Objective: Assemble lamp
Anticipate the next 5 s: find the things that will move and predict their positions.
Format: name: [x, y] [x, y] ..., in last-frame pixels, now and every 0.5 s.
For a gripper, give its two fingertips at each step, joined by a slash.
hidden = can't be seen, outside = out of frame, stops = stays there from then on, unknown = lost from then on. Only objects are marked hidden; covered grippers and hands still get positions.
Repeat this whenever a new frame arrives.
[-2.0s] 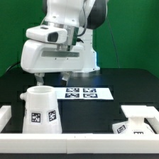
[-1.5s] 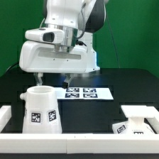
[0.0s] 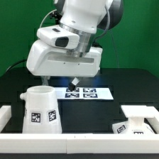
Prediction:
gripper: [47, 90]/[69, 90] [48, 89]/[70, 89] [36, 88]/[58, 86] [35, 89]/[57, 87] [33, 91]/[56, 94] [35, 92]/[58, 96] [37, 92]/[60, 98] [37, 91]/[59, 98] [37, 91]/[59, 98] stops

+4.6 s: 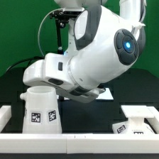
gripper: [37, 92]/[58, 98] [37, 93]/[58, 98] [37, 93]/[59, 98] [37, 94]/[59, 98] [43, 95]/[53, 97] [48, 96]/[48, 96] [52, 91]/[52, 91] [42, 83]/[55, 86] [39, 84]/[60, 89] [35, 88]/[56, 92] [34, 92]/[55, 95]

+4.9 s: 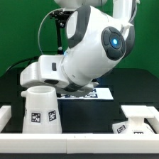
white lamp bulb: [39, 94] [38, 94] [38, 94] [56, 86] [74, 76] [90, 77] [102, 66] [102, 61] [109, 59] [100, 62] [113, 61]
gripper: [34, 91]/[56, 95] [32, 92]/[54, 95] [35, 92]/[52, 94] [54, 82]/[71, 85] [68, 72]/[87, 77] [81, 72]/[102, 73] [92, 58]/[116, 58] [88, 56]/[113, 57] [99, 49]/[125, 49] [87, 52]/[113, 51] [128, 50]/[155, 44]

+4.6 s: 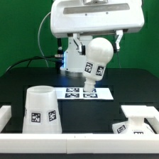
white lamp bulb: [98, 62] [117, 61] [136, 59] [143, 64] [143, 69] [142, 74] [140, 80] [138, 86] [137, 89] stops
gripper: [87, 53]/[113, 51] [128, 49]/[156, 43] [127, 50]/[155, 44] [130, 58]/[158, 50] [130, 64]/[158, 56] [129, 65]/[157, 58] [128, 73]/[156, 65] [126, 80]/[153, 73] [124, 82]/[152, 76] [121, 83]/[155, 75] [117, 82]/[150, 74]

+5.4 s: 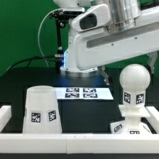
white lamp bulb: [135, 89] [137, 89] [138, 89] [141, 89] [142, 89] [143, 89] [145, 89] [146, 89] [147, 90] [146, 90] [144, 90]
white lamp base: [132, 123] [132, 123] [132, 123] [134, 123] [137, 124] [140, 124] stops
gripper: [113, 82]/[146, 74] [122, 82]/[155, 76] [124, 84]/[156, 78] [128, 83]/[158, 79] [130, 83]/[156, 79] [131, 82]/outside [130, 83]/outside [133, 81]/outside [137, 84]/outside [140, 84]/outside [132, 83]/outside

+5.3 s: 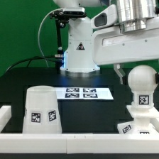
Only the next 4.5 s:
gripper: [129, 84]/[157, 82] [128, 82]/outside [133, 86]/outside [136, 88]/outside [133, 85]/outside [134, 84]/outside [132, 83]/outside [132, 86]/outside [136, 86]/[158, 83] [132, 84]/outside

